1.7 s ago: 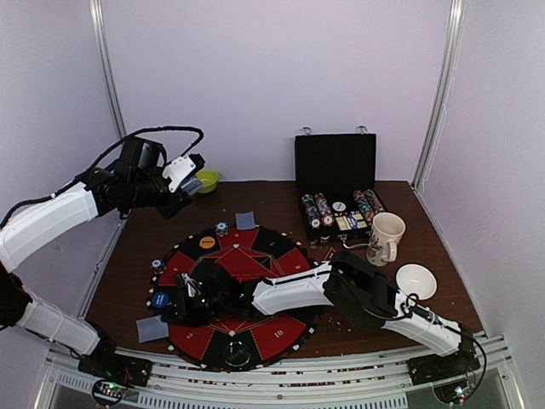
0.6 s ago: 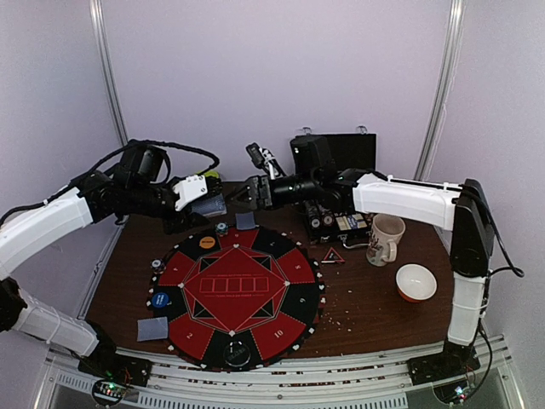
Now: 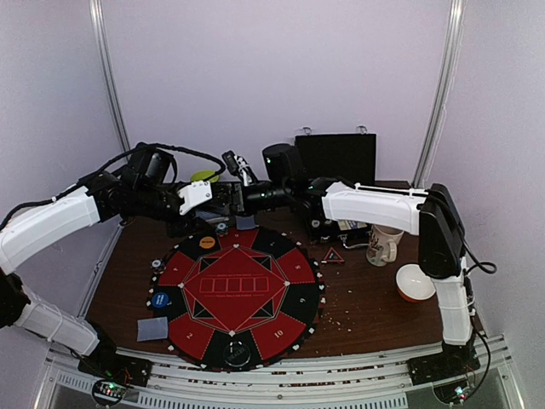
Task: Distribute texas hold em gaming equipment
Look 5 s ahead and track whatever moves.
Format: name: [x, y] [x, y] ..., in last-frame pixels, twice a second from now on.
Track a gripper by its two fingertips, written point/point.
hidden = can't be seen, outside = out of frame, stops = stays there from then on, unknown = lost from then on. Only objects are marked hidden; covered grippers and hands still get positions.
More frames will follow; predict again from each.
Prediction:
deck of blue-backed cards: [209, 212] [210, 212] [210, 212] [206, 205] [203, 199] [197, 196] [194, 195] [193, 195] [193, 195] [196, 198] [199, 204]
blue-backed playing card: hidden hidden [218, 210] [255, 178] [261, 194] hidden hidden hidden [250, 218] stops
left gripper: [219, 202]/[211, 224] [219, 202]/[211, 224] [219, 202]/[211, 224] [214, 195]/[205, 217] [210, 189]/[202, 211] [204, 186]/[197, 208] [200, 184]/[194, 206] [199, 184]/[194, 206] [199, 183]/[194, 207] [202, 187]/[197, 211] [205, 193]/[200, 217]
right gripper: [202, 198]/[204, 211] [214, 202]/[215, 210] [226, 206]/[227, 209] [263, 177]/[264, 180] [259, 200]/[260, 202] [254, 217]/[255, 219] [251, 221]/[252, 224] [249, 223]/[250, 226] [248, 222]/[249, 228] [242, 210]/[244, 216] [234, 194]/[236, 199]

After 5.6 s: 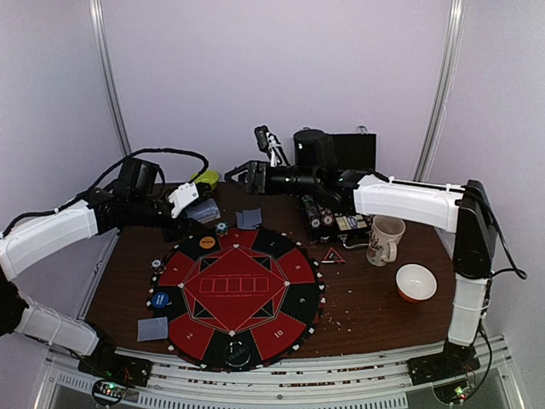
deck of blue-backed cards: [203, 210] [205, 215] [208, 220] [209, 222] [209, 222] [209, 218] [204, 208] [196, 197] stops
blue-backed playing card: hidden hidden hidden [211, 221] [219, 218] [248, 202] [234, 259] [172, 320] [143, 334] [150, 335] [152, 334]
left gripper: [209, 199]/[204, 224] [212, 204]/[207, 228] [214, 209]/[210, 233] [216, 212]/[211, 235] [216, 212]/[211, 235] [216, 207]/[210, 230] [210, 197]/[204, 221] [202, 187]/[197, 209] stops
right gripper: [225, 176]/[227, 180] [219, 190]/[221, 196] [213, 204]/[215, 213] [215, 215]/[217, 219] [224, 214]/[225, 217] [255, 197]/[256, 200] [241, 253]/[241, 256] [178, 315]/[178, 318] [148, 330]/[149, 332] [154, 330]/[155, 333] [156, 325]/[158, 331]

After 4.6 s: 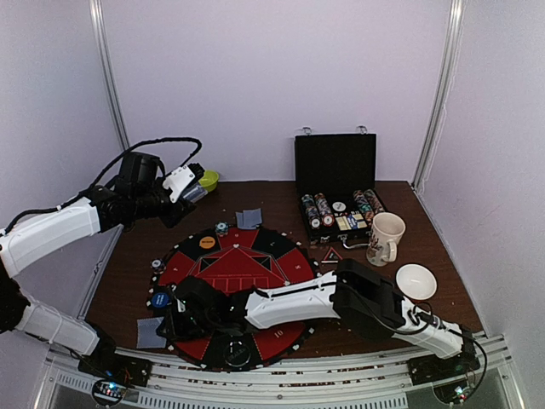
deck of blue-backed cards: [195, 193] [195, 193] [196, 194] [202, 208] [202, 224] [201, 226] [201, 228] [201, 228] [201, 227] [202, 226] [192, 210]
ten of diamonds card: hidden hidden hidden hidden hidden hidden hidden [201, 226] [205, 223] [210, 219] [247, 186]
left gripper: [200, 183]/[196, 205] [200, 183]/[196, 205] [201, 184]/[198, 207] [206, 196]/[204, 221] [207, 214]/[204, 238] [207, 216]/[204, 240] [208, 217]/[204, 241] [208, 217]/[204, 241] [208, 216]/[204, 241] [208, 214]/[204, 240] [199, 199]/[193, 223]
right gripper: [156, 331]/[157, 333] [157, 322]/[158, 330] [194, 286]/[195, 294] [224, 215]/[225, 220] [206, 210]/[208, 217] [202, 214]/[204, 222] [199, 217]/[201, 227] [206, 221]/[208, 225] [212, 219]/[214, 221] [220, 212]/[221, 215] [256, 180]/[257, 183]

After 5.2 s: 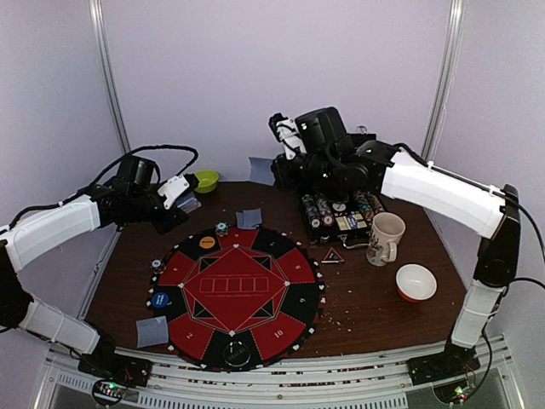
deck of blue-backed cards: [187, 203] [176, 194] [174, 192] [174, 191] [173, 190] [172, 188] [172, 188] [172, 188] [175, 190] [185, 201] [199, 221]
ten of diamonds card: [263, 171] hidden [208, 283] [202, 282] [196, 280] stops
left gripper: [194, 192]/[188, 216] [182, 183]/[176, 205] [180, 182]/[175, 204] [180, 181]/[175, 203] [179, 180]/[175, 203] [177, 178]/[174, 201] [177, 178]/[174, 201] [177, 178]/[174, 201] [180, 179]/[178, 203] [190, 190]/[188, 215] [204, 210]/[201, 234]
right gripper: [272, 167]/[272, 170] [214, 273]/[215, 276] [207, 290]/[209, 293] [202, 289]/[204, 292] [198, 288]/[200, 291] [196, 288]/[198, 290] [196, 286]/[199, 290] [191, 286]/[195, 294] [203, 250]/[206, 258] [215, 211]/[218, 219] [208, 205]/[211, 213]

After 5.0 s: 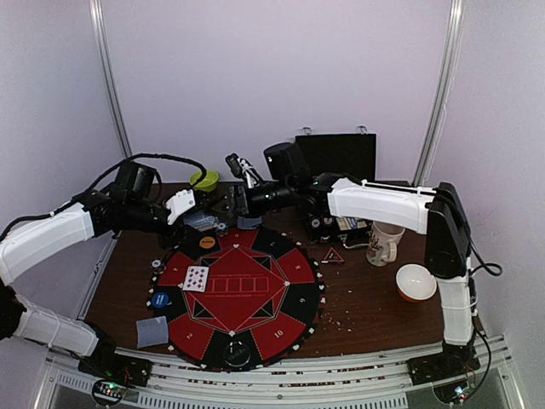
deck of blue-backed cards: [199, 221] [199, 223] [199, 224] [199, 224] [195, 218] [181, 202] [178, 197] stops
queen of spades card: hidden hidden [200, 222] [204, 220] [215, 216] hidden hidden hidden hidden hidden hidden
left gripper: [204, 210]/[201, 234] [205, 212]/[201, 237] [205, 213]/[201, 238] [205, 213]/[201, 238] [201, 206]/[196, 231] [187, 191]/[183, 215] [184, 186]/[180, 210] stops
right gripper: [209, 204]/[211, 213] [194, 215]/[198, 225] [205, 219]/[207, 222] [214, 217]/[215, 219] [230, 222]/[231, 224] [244, 258]/[246, 261] [232, 279]/[234, 281] [220, 283]/[222, 285] [219, 282]/[221, 285] [218, 280]/[222, 285] [218, 283]/[224, 290]

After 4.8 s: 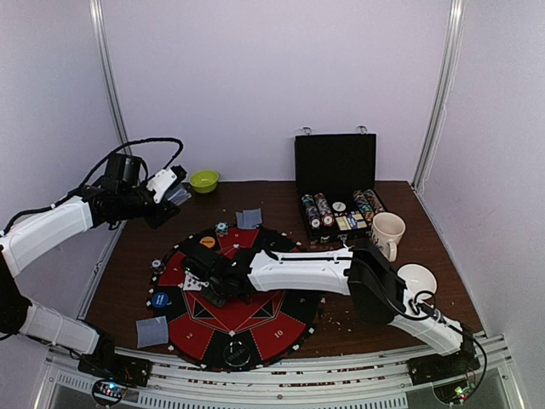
right gripper: [218, 279]/[223, 286] [219, 286]/[225, 293] [228, 259]/[233, 266] [223, 262]/[228, 268] [218, 269]/[222, 273] [222, 274]/[225, 279] [218, 278]/[221, 283] [218, 277]/[221, 282] [216, 275]/[219, 280] [213, 269]/[217, 274] [209, 252]/[212, 259]

